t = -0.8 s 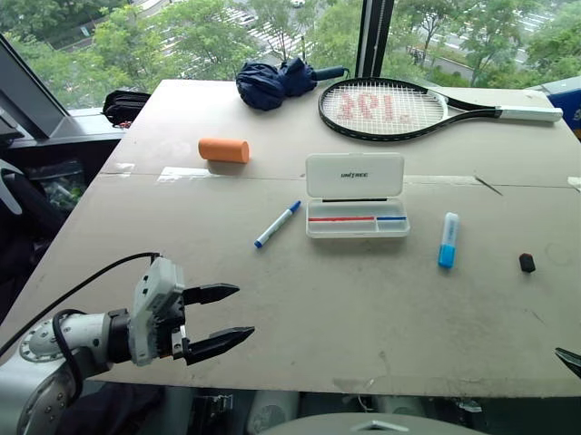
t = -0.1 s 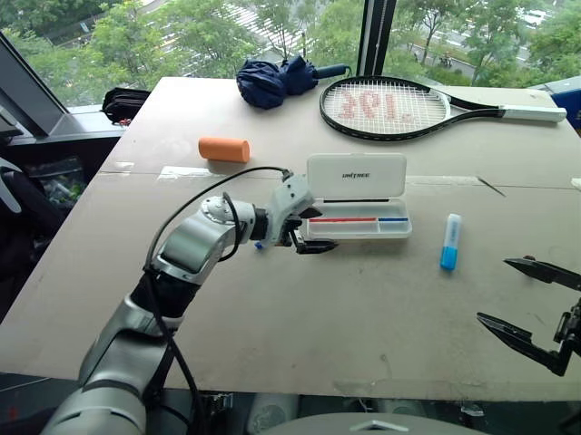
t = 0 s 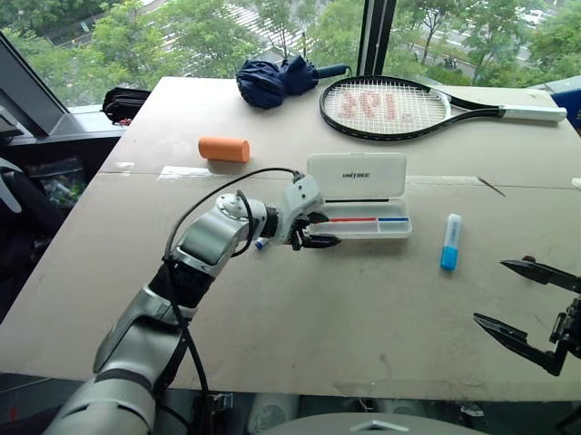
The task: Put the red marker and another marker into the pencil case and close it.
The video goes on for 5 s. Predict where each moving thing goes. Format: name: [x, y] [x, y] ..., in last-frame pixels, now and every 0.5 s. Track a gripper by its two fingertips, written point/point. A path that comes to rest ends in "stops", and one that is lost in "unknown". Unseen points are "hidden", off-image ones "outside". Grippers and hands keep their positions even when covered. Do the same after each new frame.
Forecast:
white plastic pencil case: [358, 197] [366, 220] [370, 235] [370, 237] [372, 237] [370, 237] [369, 237] [369, 237] [369, 237] [371, 237] [359, 234]
white marker with blue cap: [278, 225] [278, 225] [278, 225] [280, 225] [279, 222] [279, 211] [341, 229] [355, 243] [356, 242] [358, 242] [347, 241]
light blue highlighter: [450, 241] [450, 241] [450, 241] [452, 242] [454, 243] [451, 242] [450, 242] [450, 242] [450, 242] [456, 242] [432, 240]
left gripper: [330, 218]/[341, 240] [337, 250]/[344, 263] [341, 268]/[344, 283] [308, 243]/[322, 265] [265, 211]/[286, 221] [277, 208]/[285, 213] [339, 223]/[345, 233] [358, 233]/[361, 259] [328, 238]/[330, 272] [316, 242]/[322, 280] [286, 263]/[292, 303]
right gripper: [500, 262]/[473, 314] [513, 280]/[483, 331] [520, 290]/[489, 340] [506, 283]/[477, 335] [486, 279]/[460, 331] [489, 284]/[460, 332] [502, 292]/[470, 341] [513, 290]/[476, 337] [460, 252]/[448, 265] [459, 242]/[447, 247] [434, 235]/[426, 251]

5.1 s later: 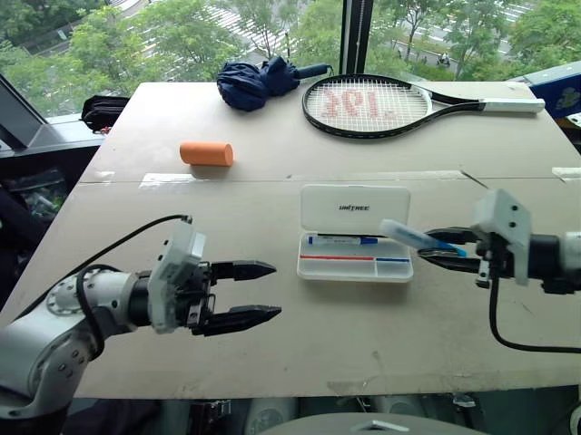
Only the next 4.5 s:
white plastic pencil case: [355, 234] [364, 235] [368, 236] [363, 236] [364, 236] [367, 237] [369, 237] [361, 236] [365, 241] [367, 257]
white marker with blue cap: [343, 240] [351, 241] [354, 244] [351, 243] [351, 244] [353, 245] [355, 245] [348, 245] [350, 244] hidden
light blue highlighter: [423, 239] [358, 257] [350, 267] [348, 268] [348, 269] [350, 269] [351, 269] [345, 269] [347, 269] hidden
small black and red eraser: hidden hidden hidden [526, 262] [473, 264] [407, 266] [409, 270] [402, 269] [405, 269] hidden
left gripper: [277, 269]/[282, 310] [251, 287]/[257, 331] [252, 288]/[256, 335] [288, 280]/[288, 329] [297, 277]/[296, 325] [298, 275]/[297, 323] [297, 275]/[300, 323] [292, 276]/[295, 323] [277, 279]/[283, 323] [273, 277]/[280, 320]
right gripper: [424, 233]/[418, 253] [359, 250]/[356, 268] [372, 248]/[369, 278] [495, 250]/[485, 260] [469, 255]/[461, 263] [399, 259]/[398, 274] [407, 256]/[405, 280] [435, 190]/[434, 198] [401, 191]/[401, 196] [380, 249]/[380, 255]

